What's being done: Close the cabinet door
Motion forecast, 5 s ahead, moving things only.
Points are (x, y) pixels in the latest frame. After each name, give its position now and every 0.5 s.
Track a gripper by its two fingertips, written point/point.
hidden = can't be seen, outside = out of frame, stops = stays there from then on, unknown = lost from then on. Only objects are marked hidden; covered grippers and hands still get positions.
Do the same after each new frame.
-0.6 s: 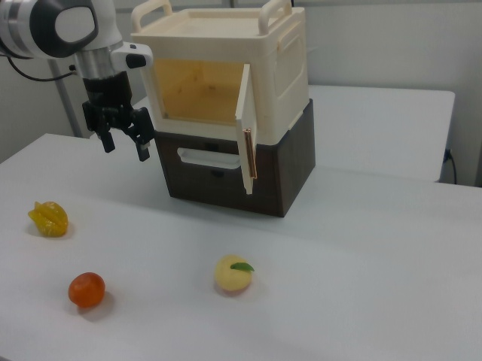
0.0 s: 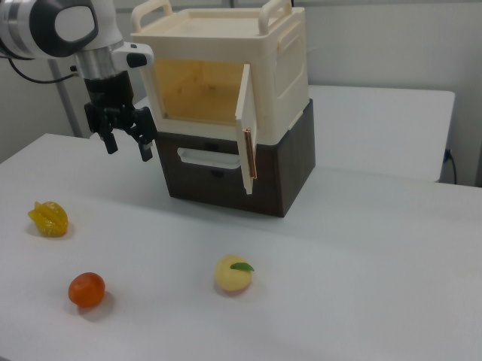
cream cabinet door: (247, 126) (247, 126) (247, 126) (247, 126) (247, 126) (247, 126) (247, 126) (231, 123) (201, 116) (204, 97) (204, 96)
gripper: (146, 159)/(115, 153) (148, 160)/(117, 156) (137, 164)/(131, 163) (137, 161)/(136, 161) (169, 110)/(169, 110) (223, 75)/(222, 74) (262, 101)/(262, 101) (251, 105)/(250, 105) (208, 99)/(208, 99) (197, 88)/(196, 88) (198, 88)/(198, 88)

